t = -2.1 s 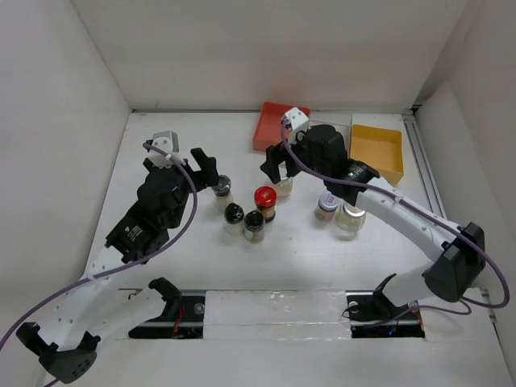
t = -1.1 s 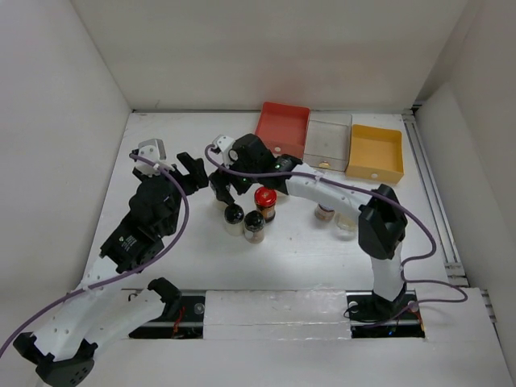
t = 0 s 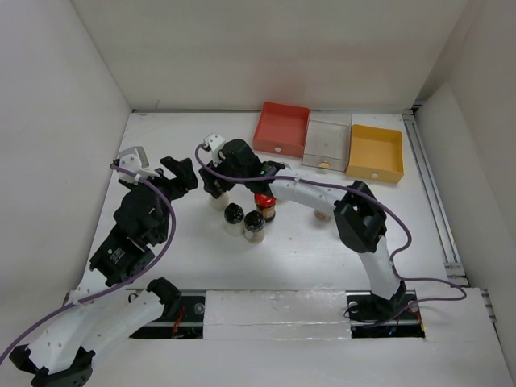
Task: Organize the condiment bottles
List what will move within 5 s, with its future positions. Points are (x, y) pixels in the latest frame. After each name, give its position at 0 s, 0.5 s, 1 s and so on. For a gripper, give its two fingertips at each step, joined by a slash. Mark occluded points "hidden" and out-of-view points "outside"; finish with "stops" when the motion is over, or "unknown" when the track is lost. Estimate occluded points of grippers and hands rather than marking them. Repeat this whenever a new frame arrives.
shaker with dark metal lid: (219, 193) (229, 179) (257, 137) (279, 109) (279, 119) stops
small white-lidded jar: (327, 206) (327, 206) (327, 206) (327, 206) (327, 206) (327, 206) (327, 206) (327, 206) (327, 206) (318, 183) (296, 120)
robot's left gripper: (162, 167)/(187, 158) (159, 167)/(187, 157) (160, 168)/(189, 158) (161, 167)/(190, 157) (163, 167)/(192, 157) (165, 166)/(195, 157) (169, 166)/(200, 157) stops
robot's right gripper: (205, 188)/(220, 174) (212, 184)/(224, 172) (262, 114)/(277, 109) (273, 99)/(287, 96) (270, 106)/(287, 104) (280, 105)/(303, 100) (317, 174)/(342, 171) (319, 193)/(345, 189) (318, 200)/(337, 196) (308, 172)/(327, 168) (288, 111)/(305, 108)

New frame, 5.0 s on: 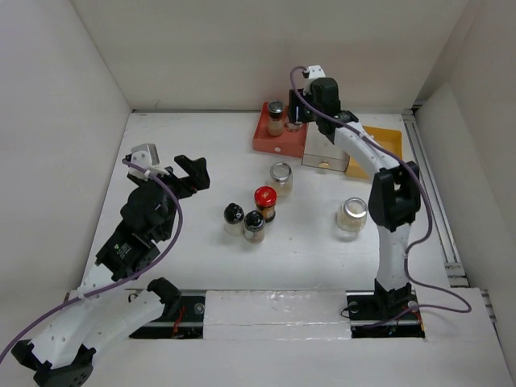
wide glass jar with silver rim: (351, 216) (351, 216) (351, 216) (351, 216) (351, 216) (335, 191) (314, 159) (276, 134) (278, 120) (280, 126) (277, 129)
robot's right gripper: (288, 111)/(305, 108) (290, 115)/(305, 112) (286, 113)/(306, 110) (327, 128)/(356, 129) (345, 196)/(373, 200) (345, 201)/(367, 204) (312, 156)/(334, 155) (268, 124)/(287, 120) (270, 112)/(289, 107) (272, 121)/(289, 113) (269, 129)/(285, 120)

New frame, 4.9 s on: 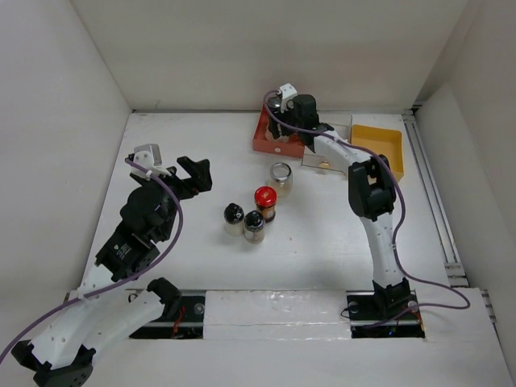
red-lidded sauce jar: (265, 204) (265, 204) (265, 204) (265, 204) (266, 204) (267, 203) (284, 175) (319, 121) stops
robot's right gripper: (270, 129)/(285, 120) (262, 125)/(283, 114) (239, 170)/(254, 152) (257, 194)/(279, 177) (254, 195)/(277, 181) (256, 201)/(273, 190) (272, 164)/(291, 154) (319, 106)/(339, 104) (314, 110)/(331, 108) (313, 104)/(337, 101) (272, 169)/(295, 157)

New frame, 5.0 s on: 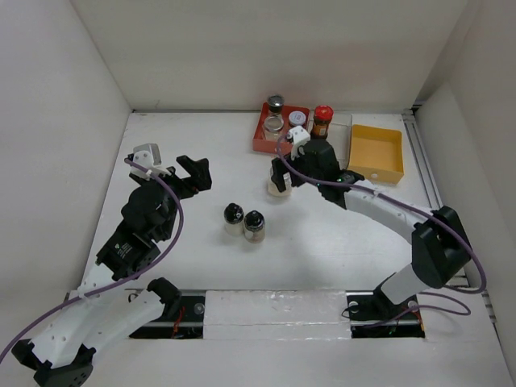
glass jar with silver rim: (281, 180) (281, 180) (281, 180) (312, 144) (338, 139) (337, 145) hidden (336, 146) stops
black-capped bottle of tan spice: (254, 227) (254, 227) (254, 227) (254, 227) (254, 227) (254, 227) (254, 227) (254, 227) (254, 226) (264, 212) (310, 160)
robot's right gripper: (273, 176)/(295, 164) (271, 183)/(294, 172) (273, 176)/(290, 167) (301, 139)/(322, 133) (334, 131)/(354, 130) (329, 139)/(348, 138) (315, 130)/(326, 127) (264, 214)/(279, 193) (246, 232)/(256, 208) (249, 226)/(257, 210) (314, 147)/(333, 142)

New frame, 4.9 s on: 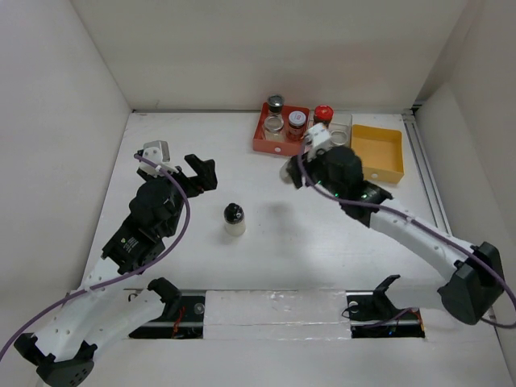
black-capped bottle of tan spice: (292, 170) (369, 128) (364, 140) stops
black-capped bottle of white powder: (234, 219) (234, 219) (234, 219) (234, 219) (234, 219) (234, 219) (240, 210) (276, 157) (344, 156) (388, 156) (387, 157)
robot's right gripper: (287, 169)/(304, 158) (367, 118)/(385, 121) (361, 130)/(379, 133) (357, 114)/(376, 115) (248, 209)/(262, 187) (228, 221)/(238, 197) (227, 220)/(235, 202) (270, 152)/(286, 141) (403, 126)/(422, 133) (385, 148)/(401, 154) (383, 119)/(410, 127)

